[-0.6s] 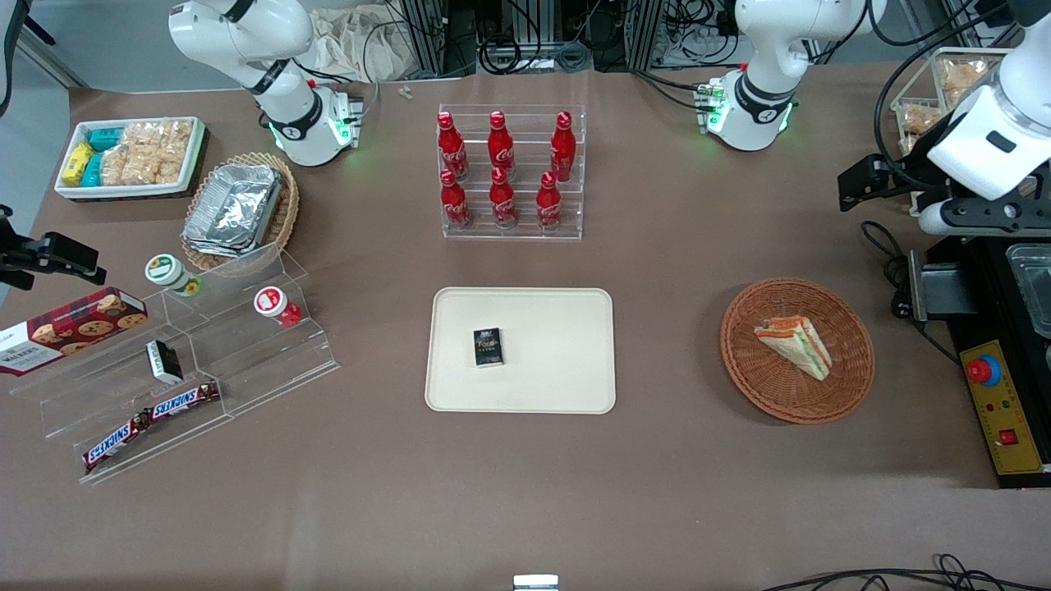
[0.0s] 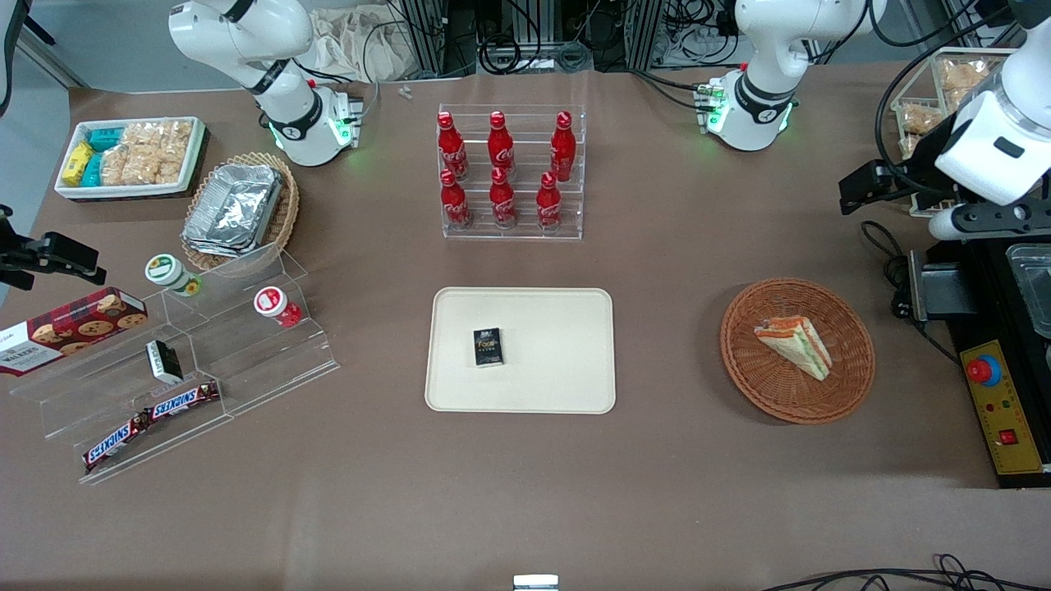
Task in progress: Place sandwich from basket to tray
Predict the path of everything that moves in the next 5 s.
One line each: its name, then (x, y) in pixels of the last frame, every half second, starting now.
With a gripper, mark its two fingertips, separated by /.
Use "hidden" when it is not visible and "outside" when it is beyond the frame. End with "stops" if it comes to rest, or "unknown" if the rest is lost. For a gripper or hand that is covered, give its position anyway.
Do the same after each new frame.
wrapped triangular sandwich: (796, 345) (796, 345) (796, 345) (796, 345) (796, 345) (796, 345) (796, 345) (797, 345) (804, 343) (809, 332) (756, 321)
gripper: (845, 219)/(913, 214) (843, 234)/(905, 217) (844, 275)/(895, 250) (816, 313)/(857, 286) (801, 340)/(835, 310) (791, 350)/(821, 318) (785, 357)/(812, 324) (783, 356)/(805, 330) (800, 348)/(806, 340) (809, 332)/(816, 324) (750, 321)/(758, 315)

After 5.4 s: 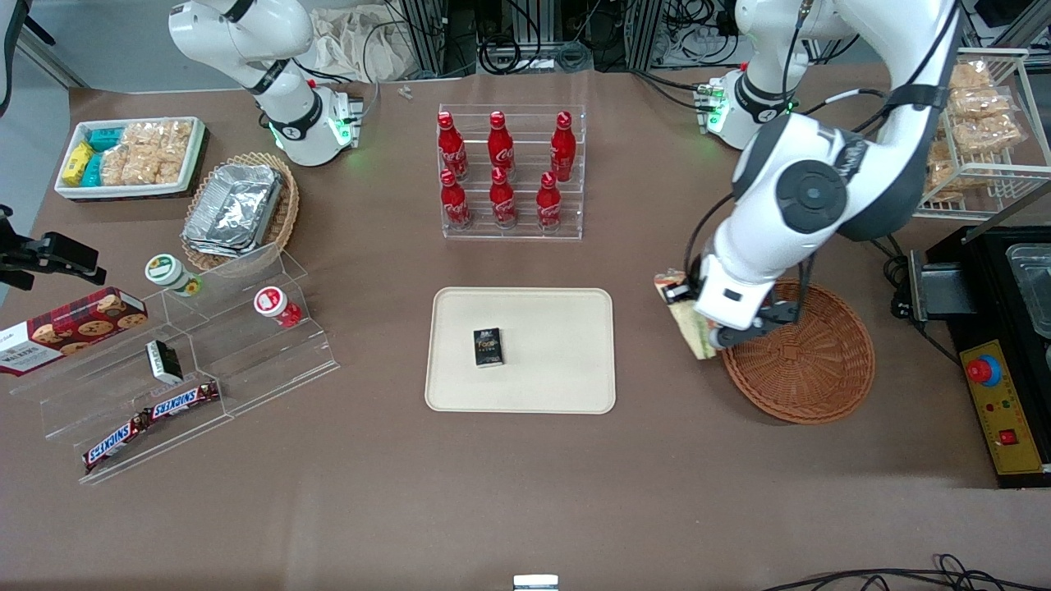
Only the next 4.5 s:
wrapped triangular sandwich: (688, 312) (641, 322) (610, 335) (593, 345) stops
gripper: (682, 307)/(691, 303) (632, 310)/(641, 309) (601, 320)/(610, 320) (584, 330)/(592, 331) (582, 338)/(594, 339) (571, 340)/(612, 342) (590, 356)/(641, 356) (671, 354)/(728, 347) (770, 283)/(835, 279) (852, 201)/(924, 192)

